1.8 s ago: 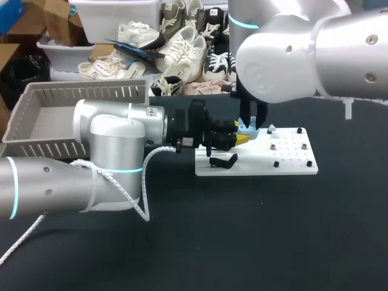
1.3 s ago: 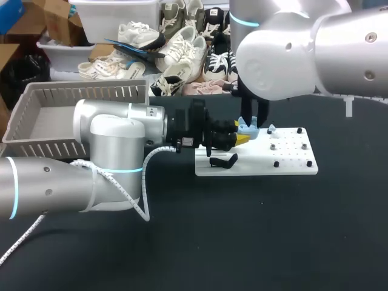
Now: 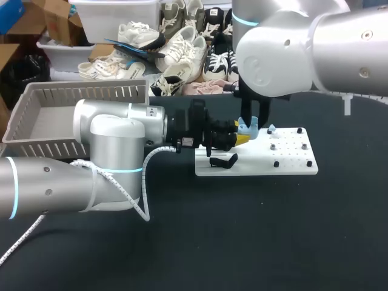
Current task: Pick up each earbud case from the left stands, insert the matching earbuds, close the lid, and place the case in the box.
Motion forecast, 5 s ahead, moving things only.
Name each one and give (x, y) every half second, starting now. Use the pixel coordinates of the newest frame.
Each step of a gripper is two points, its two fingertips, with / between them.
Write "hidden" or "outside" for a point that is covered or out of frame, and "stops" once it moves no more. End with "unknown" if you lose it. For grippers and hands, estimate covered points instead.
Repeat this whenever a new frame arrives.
light blue earbud: (272, 129) (272, 129) (272, 129) (272, 129) (272, 129) (272, 129) (272, 129) (272, 129) (272, 129) (273, 128) (276, 121)
robot's right gripper: (252, 126)/(259, 127) (272, 115)/(280, 117) (284, 110)/(291, 112) (273, 121)/(282, 124) (273, 123)/(284, 127) (272, 126)/(282, 131) (270, 129)/(280, 134) (270, 128)/(279, 133) (269, 130)/(277, 134) (271, 131)/(275, 133) (274, 122)/(279, 124)

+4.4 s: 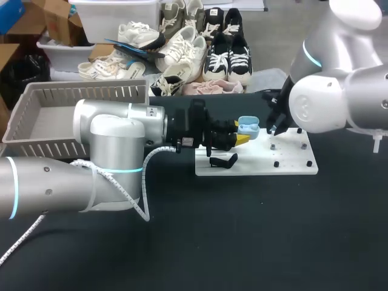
light blue earbud: (272, 129) (275, 122) (281, 118) (274, 120) (268, 121) (261, 122) (256, 123) (252, 123) (250, 124) stops
robot's right gripper: (271, 131)/(275, 133) (273, 123)/(277, 125) (279, 120)/(284, 121) (280, 115)/(286, 114) (267, 120)/(273, 119) (259, 123)/(264, 122) (254, 124)/(259, 123) (250, 125)/(255, 124) (248, 123)/(254, 122) (246, 123)/(251, 122) (245, 122)/(250, 121)

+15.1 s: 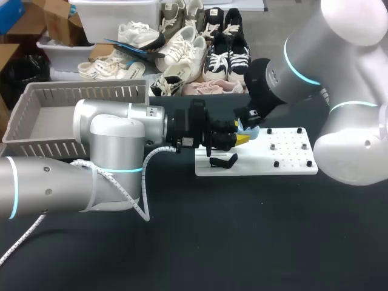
light blue earbud case: (248, 128) (248, 128) (248, 128) (248, 128) (248, 128) (248, 128) (248, 128) (248, 129) (248, 130) (243, 128) (216, 115)
robot's left gripper: (247, 129)/(248, 137) (247, 129)/(248, 137) (247, 129)/(248, 137) (247, 129)/(248, 137) (247, 129)/(248, 137) (247, 129)/(248, 137) (247, 129)/(248, 137) (247, 129)/(248, 137) (247, 129)/(248, 137) (247, 129)/(248, 137) (221, 115)/(223, 123)
robot's right gripper: (245, 126)/(250, 125) (245, 128)/(250, 127) (245, 127)/(250, 126) (244, 127)/(251, 125) (246, 118)/(254, 116) (254, 105)/(262, 103) (250, 110)/(258, 109) (249, 116)/(257, 115) (250, 116)/(258, 115) (255, 115)/(263, 115) (274, 111)/(281, 111)

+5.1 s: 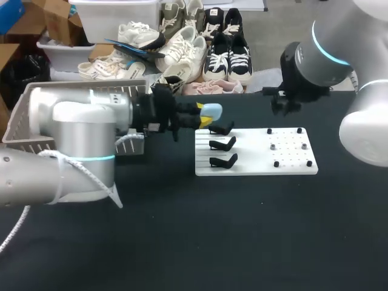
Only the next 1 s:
light blue earbud case: (211, 112) (175, 114) (139, 116)
robot's left gripper: (210, 111)/(213, 119) (159, 109)/(162, 117) (118, 112)/(123, 120)
robot's right gripper: (276, 112)/(283, 112) (282, 115)/(288, 115) (285, 115)/(291, 115)

